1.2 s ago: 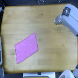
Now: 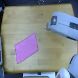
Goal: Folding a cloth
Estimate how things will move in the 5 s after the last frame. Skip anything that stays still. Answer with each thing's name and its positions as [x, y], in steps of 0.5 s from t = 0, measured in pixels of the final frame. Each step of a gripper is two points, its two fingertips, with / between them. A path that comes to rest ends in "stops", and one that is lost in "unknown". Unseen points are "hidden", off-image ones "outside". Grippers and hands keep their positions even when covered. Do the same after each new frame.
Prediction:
pink cloth: [26, 48] [26, 48] [26, 48] [26, 48] [26, 48] [26, 48] [26, 48] [27, 48] [27, 47] [28, 46] [31, 45]
robot gripper: [45, 28]/[47, 30] [40, 31]/[42, 33] [34, 34]/[37, 37] [29, 37]/[33, 39] [30, 38]/[34, 40] [31, 39]/[35, 41] [31, 40]/[36, 41] [33, 40]/[36, 41] [35, 40]/[36, 41] [36, 39]/[37, 40] [38, 38]/[39, 38]

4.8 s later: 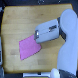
pink cloth: [30, 45] [32, 44] [31, 46] [28, 47] [27, 48] [27, 48] stops
robot gripper: [38, 38]/[38, 39] [39, 37]/[39, 37] [33, 39]/[33, 40] [26, 44]/[27, 44] [23, 46]/[24, 47] [21, 47]/[23, 48] [20, 47]/[23, 48] [19, 46]/[24, 48] [19, 45]/[24, 47] [20, 42]/[24, 44] [25, 33]/[28, 35]

